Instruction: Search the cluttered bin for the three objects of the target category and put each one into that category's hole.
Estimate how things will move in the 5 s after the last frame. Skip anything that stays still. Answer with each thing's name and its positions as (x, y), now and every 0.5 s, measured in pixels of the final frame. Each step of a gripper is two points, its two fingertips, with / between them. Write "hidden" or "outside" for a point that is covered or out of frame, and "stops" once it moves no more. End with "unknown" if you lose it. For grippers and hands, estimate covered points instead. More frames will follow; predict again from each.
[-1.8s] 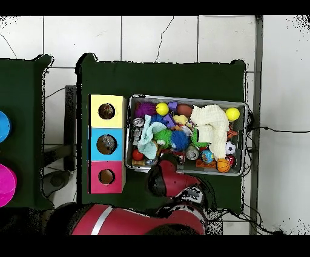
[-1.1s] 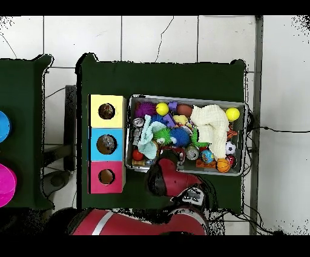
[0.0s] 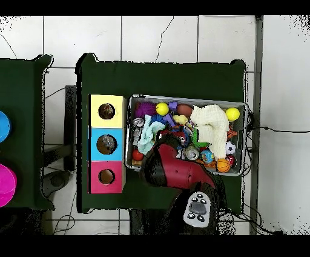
gripper: (174, 123)/(184, 124) (175, 111)/(185, 111) (177, 109)/(186, 110) (176, 112)/(185, 112) (178, 114)/(187, 114) (183, 122)/(192, 122) (184, 129)/(193, 129) (181, 133)/(190, 133) (177, 126)/(186, 126) (179, 121)/(188, 121) (183, 123)/(192, 123)

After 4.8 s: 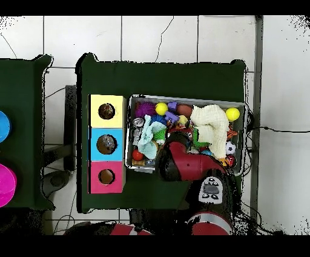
multicoloured patterned cloth: (184, 127) (185, 128) (185, 127) (184, 127) (178, 117) (174, 112) (165, 118) (139, 128) (114, 129) (100, 123) (101, 116)
yellow toy duck: (182, 120) (182, 121) (183, 120) (182, 119) hidden hidden (177, 116) stops
gripper: (180, 121)/(189, 121) (185, 128)/(194, 128) (188, 126)/(191, 126) (187, 126)/(187, 126) (177, 122)/(177, 122) (170, 112)/(170, 112) (162, 121)/(162, 121) (133, 131)/(133, 131) (108, 130)/(108, 130) (93, 124)/(93, 124) (93, 117)/(93, 117)

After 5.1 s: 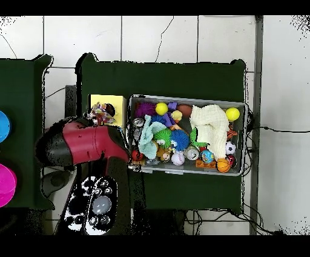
multicoloured patterned cloth: (101, 114) (108, 112) (110, 114) (108, 112) (108, 112) (108, 111) (108, 112) hidden hidden (108, 112) (108, 112)
gripper: (94, 116)/(94, 116) (106, 115)/(106, 115) (109, 116)/(109, 116) (108, 113)/(108, 113) (109, 111)/(109, 111) (108, 105)/(108, 105) (114, 110)/(114, 110) (114, 115)/(114, 115) (112, 116)/(113, 116) (111, 115)/(113, 115) (109, 115)/(111, 115)

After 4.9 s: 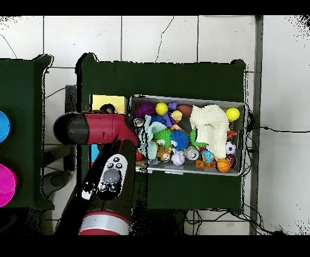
gripper: (109, 115)/(112, 115) (111, 118)/(114, 118) (119, 119)/(128, 118) (130, 115)/(139, 115) (141, 112)/(151, 112) (158, 101)/(168, 101) (176, 107)/(187, 108) (192, 119)/(202, 121) (203, 122)/(213, 124) (208, 126)/(217, 128) (199, 130)/(208, 132)

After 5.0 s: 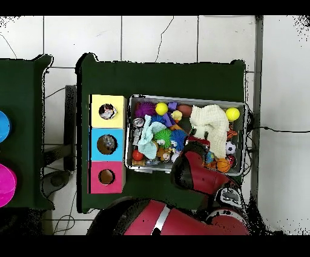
gripper: (199, 130)/(208, 132) (195, 128)/(204, 129) (202, 126)/(202, 126) (198, 120)/(199, 121) (202, 118)/(213, 120) (218, 128)/(228, 131) (208, 139)/(217, 141) (203, 142)/(211, 144) (210, 144)/(210, 144) (206, 143)/(206, 143) (194, 143)/(194, 143)

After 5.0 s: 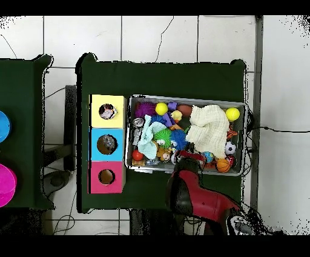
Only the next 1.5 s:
gripper: (195, 143)/(195, 143) (195, 139)/(197, 139) (193, 135)/(204, 137) (201, 133)/(210, 135)

